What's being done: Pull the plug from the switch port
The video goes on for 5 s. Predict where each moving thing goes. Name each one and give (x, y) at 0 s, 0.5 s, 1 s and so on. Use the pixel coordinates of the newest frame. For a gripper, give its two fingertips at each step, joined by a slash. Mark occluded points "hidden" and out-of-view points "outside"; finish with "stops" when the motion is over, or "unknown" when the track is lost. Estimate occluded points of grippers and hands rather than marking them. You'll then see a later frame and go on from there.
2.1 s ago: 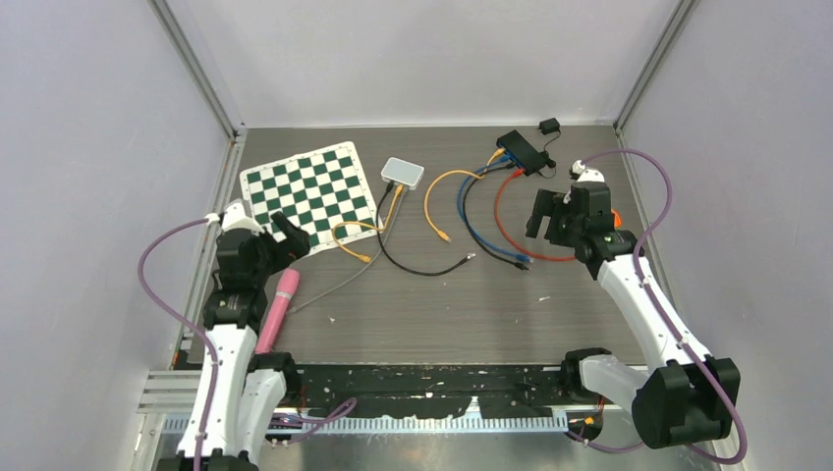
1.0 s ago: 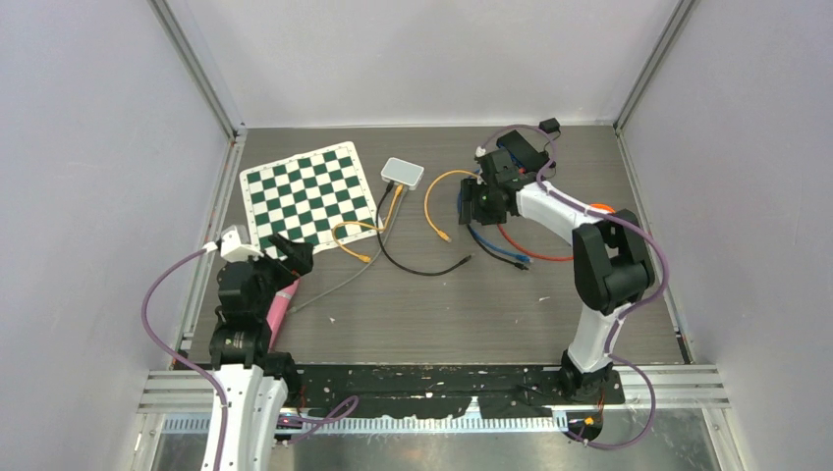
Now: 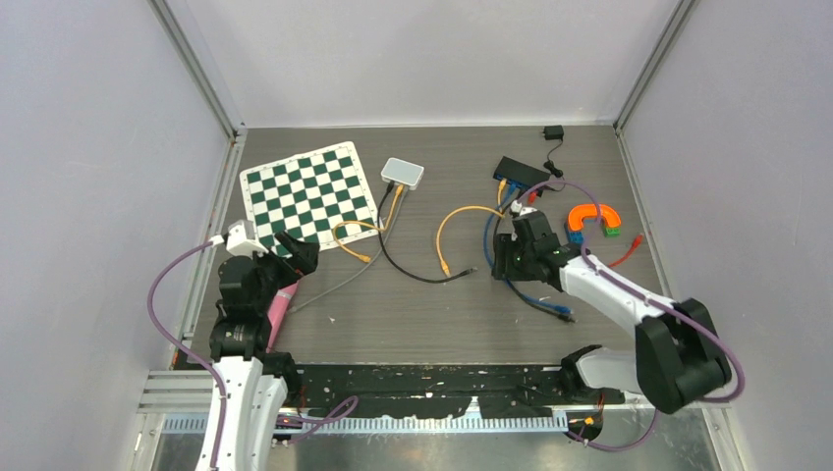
yellow ethernet cable: (471, 228) (471, 228) (471, 228) (471, 228) (471, 226) (471, 224) (487, 246) stops
robot's left gripper: (286, 258)/(316, 243) (286, 258)/(316, 245) (281, 261)/(312, 247) (286, 258)/(316, 244) (279, 261)/(311, 247) (278, 263)/(310, 249) (278, 264)/(311, 250) (298, 248)/(328, 243) (363, 248)/(389, 252) (388, 269)/(415, 269) (390, 275)/(415, 270)
robot's right gripper: (494, 273)/(511, 273) (447, 239)/(469, 239) (440, 248)/(444, 247) (452, 248)/(468, 245) (430, 246)/(445, 244) (435, 240)/(437, 239) (467, 269)/(469, 269) (480, 298)/(489, 295) (488, 297)/(503, 295) (503, 289)/(520, 290) (512, 277)/(537, 279)

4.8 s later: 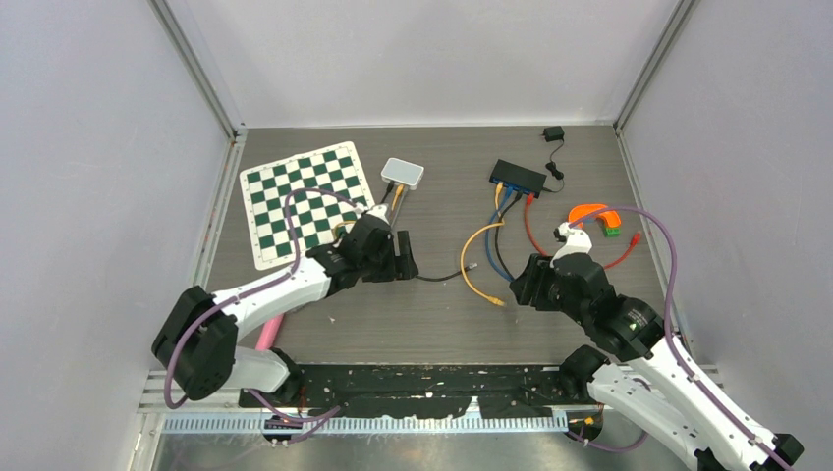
black ethernet cable: (423, 234) (423, 234) (423, 234) (412, 239) (399, 243) (389, 247) stops
orange toy arch with blue and green blocks: (594, 223) (594, 223) (594, 223) (594, 223) (594, 223) (594, 223) (595, 221) (598, 218) (602, 214) (607, 206) (610, 200)
robot's left gripper: (389, 272)/(416, 269) (400, 257)/(424, 250) (393, 268)/(418, 261) (401, 272)/(406, 271) (373, 269)/(374, 269) (347, 276)/(370, 277) (345, 264)/(379, 267) (341, 262)/(380, 266) stops
robot's right gripper: (511, 285)/(530, 286) (509, 253)/(538, 255) (519, 234)/(547, 239) (515, 235)/(535, 237) (517, 231)/(538, 233) (537, 220)/(560, 226) (552, 214)/(574, 227) (545, 237)/(569, 254) (553, 210)/(577, 225) (550, 200)/(574, 213) (512, 210)/(534, 218)

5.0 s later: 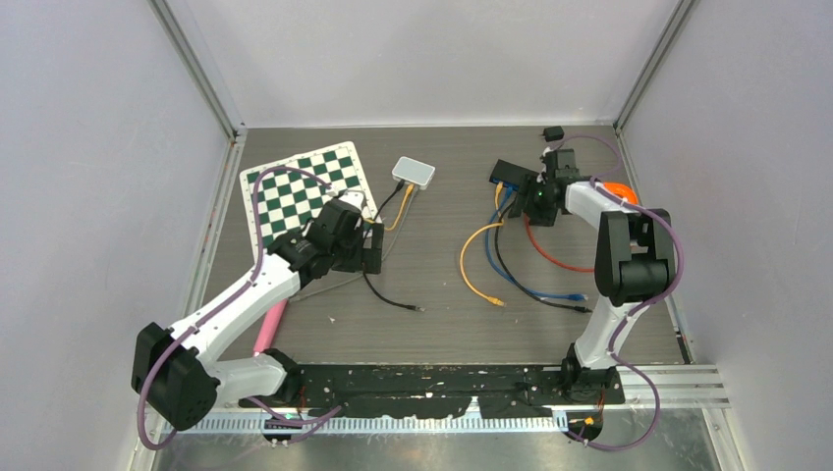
black network switch: (518, 177) (518, 177) (518, 177) (518, 177) (517, 178) (475, 207) (459, 235) stops
black power adapter: (553, 133) (553, 133) (553, 133) (553, 133) (553, 133) (551, 151) (540, 172) (540, 172) (540, 172) (540, 172) (546, 198)
yellow ethernet cable: (483, 245) (482, 245) (482, 245) (482, 245) (483, 248) (501, 285) (500, 311) stops
blue ethernet cable: (531, 246) (531, 246) (531, 246) (531, 246) (531, 246) (524, 268) (521, 294) stops
black ethernet cable: (539, 252) (536, 254) (532, 255) (532, 255) (532, 255) (533, 273) (535, 301) stops
red ethernet cable: (582, 234) (582, 234) (582, 234) (582, 234) (581, 235) (551, 250) (540, 267) stops
robot's left gripper: (341, 257)/(380, 262) (414, 236)/(447, 246) (400, 253)/(433, 263) (375, 257)/(411, 265) (370, 256)/(406, 264) (369, 258)/(405, 265) (368, 258)/(405, 265) (358, 259)/(395, 267) (350, 260)/(388, 269) stops
robot's right gripper: (509, 216)/(528, 223) (501, 244)/(509, 245) (496, 241)/(522, 243) (483, 222)/(508, 231) (479, 239)/(490, 241) (472, 294)/(476, 294) (486, 226)/(519, 223) (534, 162)/(557, 171) (531, 149)/(554, 158) (529, 172)/(551, 177) (530, 211)/(551, 217)

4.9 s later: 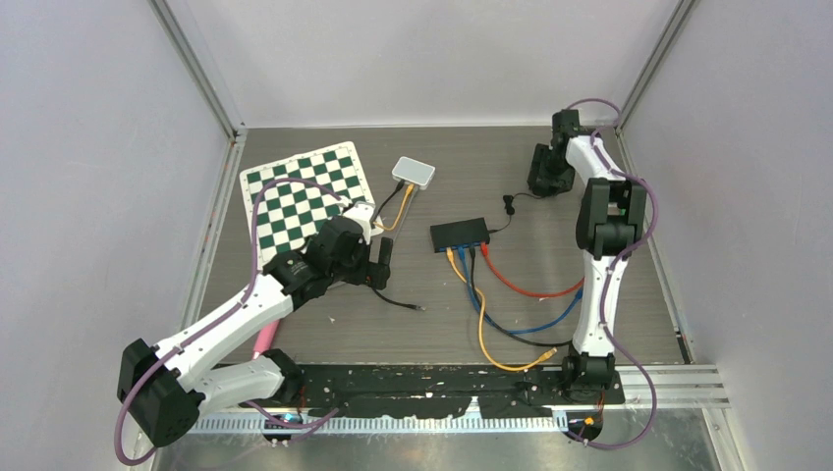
black network switch: (459, 235) (458, 237) (458, 237) (458, 237) (458, 237) (458, 237) (459, 245) (466, 262) stops
black power adapter: (545, 187) (548, 249) (553, 273) (558, 280) (558, 280) (558, 280) (558, 280) (558, 280) hidden hidden hidden
yellow ethernet cable: (500, 311) (500, 311) (500, 311) (500, 311) (500, 311) (500, 311) (498, 319) (494, 335) stops
blue ethernet cable: (521, 294) (521, 294) (521, 294) (521, 294) (521, 294) (521, 294) (518, 304) (517, 325) stops
black ethernet cable: (535, 301) (535, 301) (535, 301) (535, 301) (535, 301) (535, 301) (531, 308) (526, 323) stops
red ethernet cable: (540, 267) (539, 269) (539, 269) (539, 269) (539, 269) (539, 269) (537, 281) (536, 304) stops
robot's left gripper: (351, 262)/(388, 272) (354, 263)/(391, 273) (357, 263)/(394, 273) (357, 262)/(394, 272) (381, 254)/(417, 263) (423, 237)/(455, 242) (430, 252)/(454, 256) (436, 272)/(454, 274) (419, 260)/(445, 267) (429, 253)/(456, 262) (437, 268)/(456, 273)
robot's right gripper: (532, 189)/(552, 194) (530, 247)/(551, 255) (536, 256)/(561, 265) (537, 253)/(562, 262) (496, 244)/(516, 247) (477, 217)/(494, 220) (470, 237)/(484, 241) (481, 265)/(497, 269) (501, 231)/(532, 234) (494, 276)/(511, 283) (483, 276)/(497, 283)

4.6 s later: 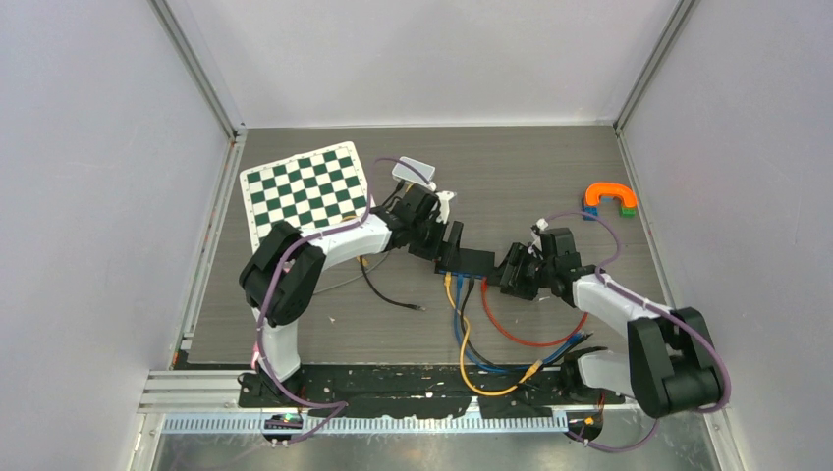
robot's left gripper: (436, 257)/(459, 264) (440, 272)/(457, 276) (439, 287)/(458, 293) (436, 242)/(464, 257) (411, 198)/(446, 215) (439, 205)/(458, 238) (452, 226)/(460, 260) (456, 246)/(457, 278) (451, 246)/(452, 276) (451, 242)/(453, 274) (450, 249)/(452, 277)
robot's right gripper: (487, 281)/(501, 289) (484, 269)/(497, 275) (495, 267)/(514, 272) (510, 251)/(541, 259) (527, 247)/(560, 261) (529, 247)/(556, 261) (514, 261)/(539, 275) (507, 272)/(533, 286) stops

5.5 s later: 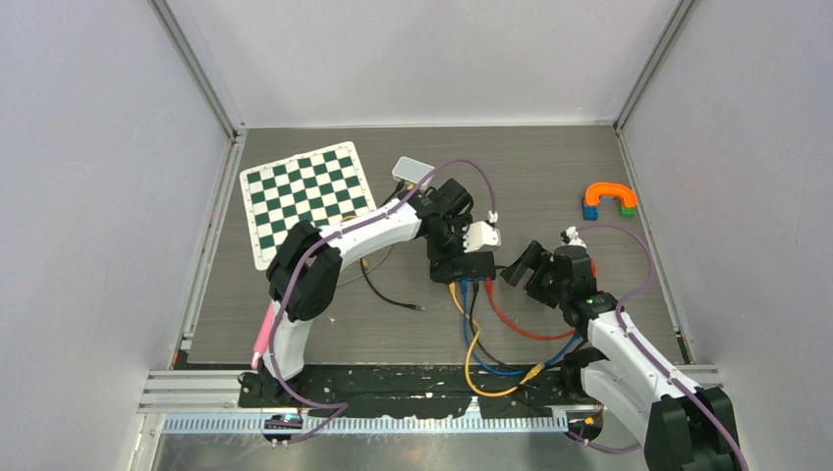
robot's left gripper: (448, 248)/(450, 282) (448, 236)/(450, 269) (446, 249)/(448, 281) (442, 257)/(446, 287) (441, 258)/(445, 287) stops
robot's right gripper: (503, 273)/(529, 288) (505, 271)/(530, 285) (504, 275)/(530, 290) (505, 274)/(530, 289) (507, 264)/(521, 279) (498, 259)/(506, 277) (498, 257)/(500, 271) stops

